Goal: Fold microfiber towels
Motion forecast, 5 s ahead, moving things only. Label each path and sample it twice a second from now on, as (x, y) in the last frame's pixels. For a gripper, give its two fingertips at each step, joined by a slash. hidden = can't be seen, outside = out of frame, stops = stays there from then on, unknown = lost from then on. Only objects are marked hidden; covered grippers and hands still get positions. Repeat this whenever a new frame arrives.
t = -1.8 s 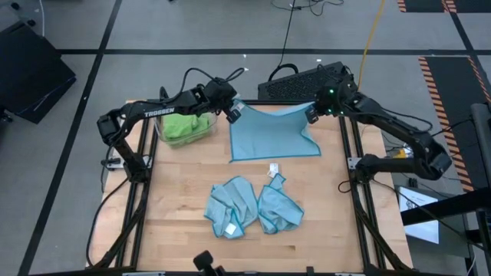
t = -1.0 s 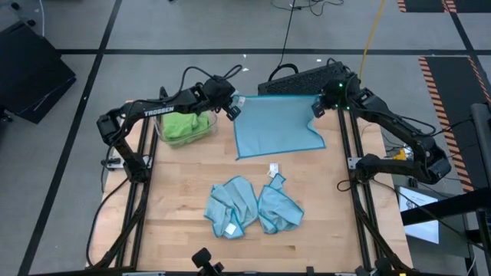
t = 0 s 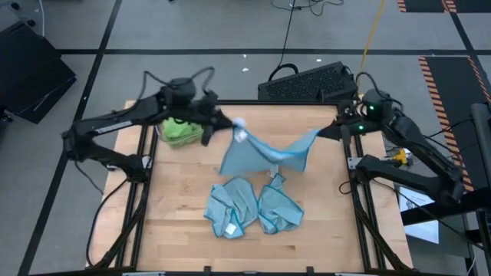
light blue microfiber towel: (265, 153) (268, 140) (269, 140) (270, 140) (270, 141) (269, 141) stops
robot's left gripper: (238, 126)/(238, 126) (231, 104)/(231, 104) (237, 112)/(237, 112) (237, 128)/(237, 129) (231, 135)/(231, 136) (230, 136)/(230, 136) (230, 139)/(230, 139) (229, 139)/(231, 145) (234, 128)/(237, 134) (262, 138)/(263, 140) (248, 151)/(249, 152)
robot's right gripper: (315, 133)/(315, 133) (308, 115)/(308, 115) (305, 124)/(305, 124) (306, 141)/(306, 141) (305, 154)/(305, 153) (306, 159)/(306, 159) (306, 158)/(307, 158) (307, 163)/(313, 162) (299, 139)/(305, 138) (300, 148)/(302, 148) (300, 160)/(302, 159)

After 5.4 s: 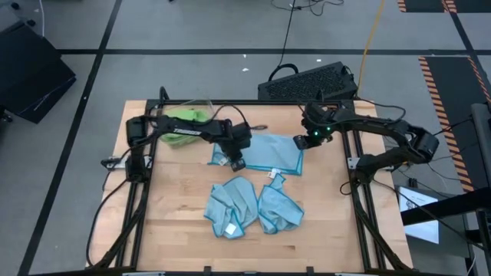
robot's left gripper: (239, 159)/(239, 159) (264, 155)/(264, 155) (255, 161)/(255, 161) (255, 158)/(255, 159) (259, 159)/(259, 160) (269, 173)/(270, 173) (288, 168)/(288, 171) (298, 171)/(298, 180) (297, 171)/(296, 180) (295, 172)/(295, 176) (293, 177)/(293, 177)
robot's right gripper: (300, 149)/(303, 148) (293, 155)/(296, 154) (301, 155)/(303, 153) (305, 149)/(308, 148) (302, 140)/(308, 139) (300, 142)/(307, 139) (299, 146)/(304, 144) (298, 147)/(301, 146) (299, 148)/(302, 147) (301, 154)/(304, 153) (303, 156)/(306, 155)

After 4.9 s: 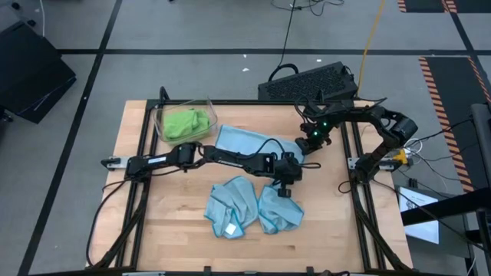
light blue microfiber towel: (259, 151) (259, 151) (259, 151) (258, 151) (257, 151) (256, 151) (258, 149) (260, 146) (270, 136) (287, 114) (286, 92)
robot's left gripper: (293, 176)/(293, 177) (294, 172)/(294, 172) (296, 170)/(296, 170) (294, 167)/(294, 167) (292, 164)/(292, 164) (292, 161)/(292, 161) (291, 158)/(291, 158) (288, 146)/(288, 146) (290, 116)/(290, 116) (293, 81)/(293, 81) (277, 48)/(277, 48)
robot's right gripper: (303, 155)/(305, 155) (304, 153)/(311, 151) (309, 149)/(312, 141) (308, 155)/(307, 143) (309, 165)/(305, 152) (304, 162)/(302, 151) (304, 159)/(303, 156) (305, 156)/(305, 156) (311, 135)/(311, 135) (321, 102)/(322, 102) (315, 79)/(315, 79)

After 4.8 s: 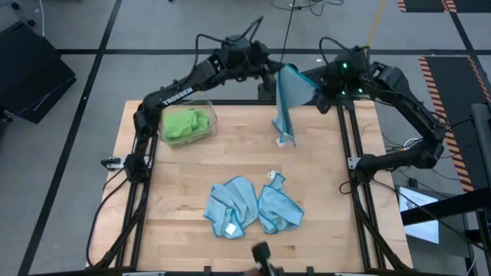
light blue microfiber towel: (290, 98) (291, 94) (326, 130) (313, 136) (310, 139) (308, 142) (305, 146) stops
robot's left gripper: (282, 64)/(282, 64) (274, 66)/(274, 66) (267, 104)/(267, 104) (282, 125)/(286, 134) (295, 127)/(303, 144) (282, 120)/(294, 133) (281, 120)/(294, 131) (276, 122)/(285, 130) (275, 125)/(281, 132) (274, 125)/(279, 131) (271, 124)/(276, 130)
robot's right gripper: (317, 91)/(317, 91) (323, 82)/(323, 82) (322, 109)/(322, 109) (319, 113)/(319, 113) (315, 113)/(315, 113) (298, 115)/(298, 115) (292, 120)/(292, 120) stops

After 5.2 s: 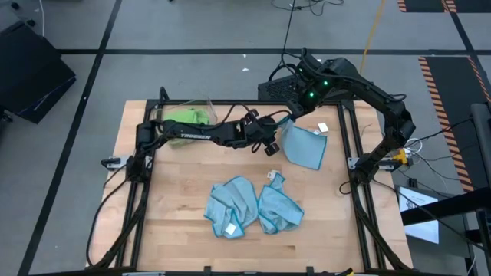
light blue microfiber towel: (302, 144) (302, 144) (302, 144) (294, 136) (271, 106) (269, 101) (266, 96) (265, 103) (267, 118) (268, 133) (270, 133)
robot's left gripper: (272, 124)/(276, 131) (270, 126)/(274, 132) (270, 126)/(273, 131) (268, 117)/(268, 117) (254, 77)/(254, 77) (260, 94)/(260, 94) (254, 75)/(254, 75) (253, 112)/(253, 112) (255, 155)/(255, 155) (262, 148)/(262, 148) (260, 85)/(260, 85)
robot's right gripper: (291, 120)/(291, 120) (291, 120)/(291, 120) (291, 120)/(291, 120) (290, 111)/(290, 111) (286, 70)/(286, 70) (293, 82)/(293, 82) (291, 72)/(291, 72) (297, 102)/(297, 102) (298, 143)/(298, 143) (299, 151)/(299, 151) (300, 91)/(300, 91)

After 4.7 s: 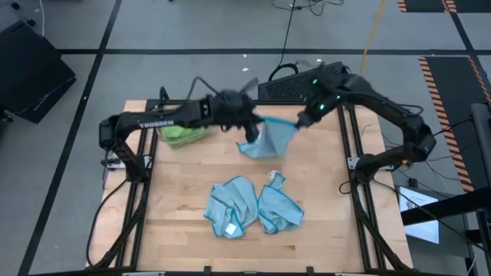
light blue microfiber towel: (269, 139) (271, 129) (273, 119) (275, 125) (274, 144) (271, 150) (271, 146) (273, 136) (275, 118) (274, 134) (274, 148)
robot's left gripper: (264, 119)/(264, 119) (259, 71)/(259, 71) (255, 86)/(255, 86) (259, 125)/(260, 125) (257, 157)/(257, 157) (252, 155)/(252, 156) (251, 139)/(251, 139) (260, 130)/(261, 131) (265, 95)/(265, 95) (260, 139)/(260, 139) (260, 123)/(261, 123)
robot's right gripper: (299, 128)/(299, 128) (297, 76)/(297, 76) (299, 77)/(299, 77) (299, 100)/(299, 100) (303, 146)/(303, 146) (291, 158)/(291, 158) (288, 141)/(288, 141) (296, 132)/(296, 132) (304, 89)/(304, 89) (302, 124)/(302, 124) (300, 124)/(300, 124)

